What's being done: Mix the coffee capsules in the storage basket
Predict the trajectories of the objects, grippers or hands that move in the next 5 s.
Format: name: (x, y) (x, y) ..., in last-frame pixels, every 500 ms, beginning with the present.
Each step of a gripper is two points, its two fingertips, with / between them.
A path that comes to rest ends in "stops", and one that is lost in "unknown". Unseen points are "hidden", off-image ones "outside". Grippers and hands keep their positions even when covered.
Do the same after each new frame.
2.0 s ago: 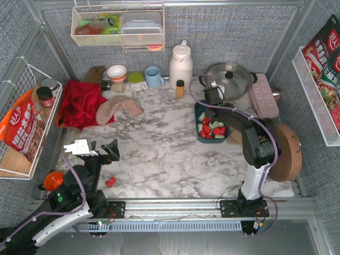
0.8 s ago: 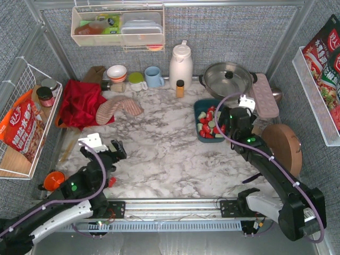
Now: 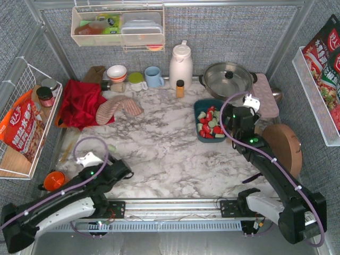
red coffee capsule: hidden (108, 184) (108, 184) (110, 185) (112, 184) (112, 184) (112, 184) (114, 184) (119, 181) (129, 173) (132, 172)
robot's left gripper: (108, 181)/(121, 166) (106, 179)/(121, 165) (99, 180)/(113, 168) (103, 186)/(113, 176) (103, 187)/(113, 176) (108, 192)/(119, 177) (109, 193)/(118, 179) (106, 191)/(115, 178) (110, 185)/(116, 177) (125, 172)/(129, 165) (129, 163)/(138, 154)
robot's right gripper: (224, 114)/(243, 120) (223, 115)/(242, 121) (222, 115)/(240, 121) (221, 116)/(239, 121) (220, 117)/(238, 122) (219, 117)/(237, 122) stops

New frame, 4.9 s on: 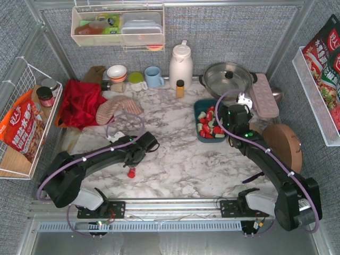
red coffee capsule: (132, 172) (133, 172) (131, 172) (131, 172) (132, 172) (138, 163) hidden (177, 137) (179, 139) stops
robot's left gripper: (132, 163)/(138, 156) (115, 166)/(133, 159) (130, 161)/(146, 157) (129, 170)/(139, 169) (130, 170)/(136, 169) (133, 169)/(137, 169) (153, 136)/(158, 136) (177, 132)/(181, 136) (183, 136)/(186, 141) stops
robot's right gripper: (218, 117)/(235, 122) (216, 117)/(233, 122) (214, 118)/(232, 122) (213, 118)/(231, 123) (213, 118)/(230, 123) (212, 119)/(230, 123) (203, 119)/(219, 120) (189, 129)/(199, 126) (180, 136)/(188, 132) (179, 139)/(186, 135) (183, 137)/(184, 136)

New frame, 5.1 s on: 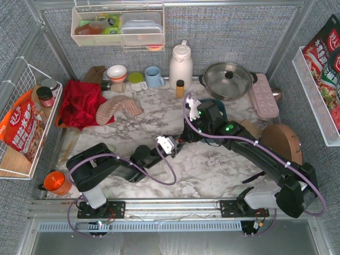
red coffee capsule: (181, 140) (186, 137) hidden hidden (199, 111) (199, 111) (199, 111) (199, 111) (199, 111) (199, 111) hidden
pale green coffee capsule: (111, 148) (111, 148) (111, 148) hidden hidden hidden hidden hidden hidden (155, 124) hidden
robot's left gripper: (184, 135)/(188, 139) (173, 129)/(186, 145) (144, 121)/(163, 124) (128, 130)/(147, 128) (114, 134)/(132, 127) (106, 143)/(121, 132) (106, 151)/(114, 141) (107, 151)/(110, 146) (128, 129)/(133, 124) (151, 120)/(156, 117) (163, 129)/(167, 125)
robot's right gripper: (182, 136)/(185, 135) (188, 131)/(192, 129) (212, 117)/(216, 117) (199, 107)/(202, 107) (201, 107)/(215, 107) (204, 121)/(222, 122) (204, 121)/(221, 121) (204, 121)/(222, 122) (208, 122)/(225, 124) (183, 131)/(195, 125) (168, 138)/(178, 131)

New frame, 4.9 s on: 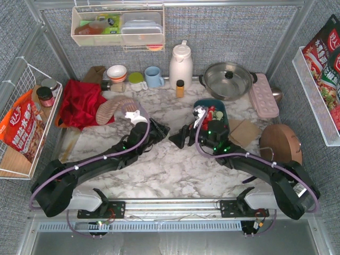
pale green coffee capsule: hidden (166, 130) hidden hidden (163, 131) hidden hidden hidden (215, 115) (213, 114) (211, 113)
robot's left gripper: (164, 130)/(168, 127) (162, 129)/(165, 125) (161, 130)/(164, 126) (158, 133)/(162, 128) (156, 136)/(162, 126) (137, 137)/(147, 128) (130, 138)/(143, 129) (127, 139)/(140, 131) (121, 141)/(135, 132) (113, 144)/(125, 135) (108, 149)/(121, 138)
robot's right gripper: (169, 137)/(179, 130) (164, 134)/(173, 129) (159, 134)/(165, 131) (159, 135)/(160, 134) (159, 136)/(162, 134) (187, 116)/(192, 116) (216, 119)/(221, 120) (211, 112)/(224, 114) (217, 115)/(235, 118) (236, 128)/(253, 133) (226, 131)/(243, 133)

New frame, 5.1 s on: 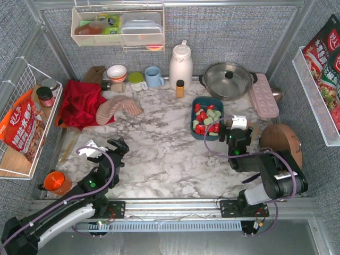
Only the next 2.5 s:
robot's left gripper: (108, 148)/(122, 137) (105, 150)/(121, 141) (97, 136)/(115, 128) (89, 137)/(107, 131) (78, 142)/(95, 135) (82, 129)/(100, 123)

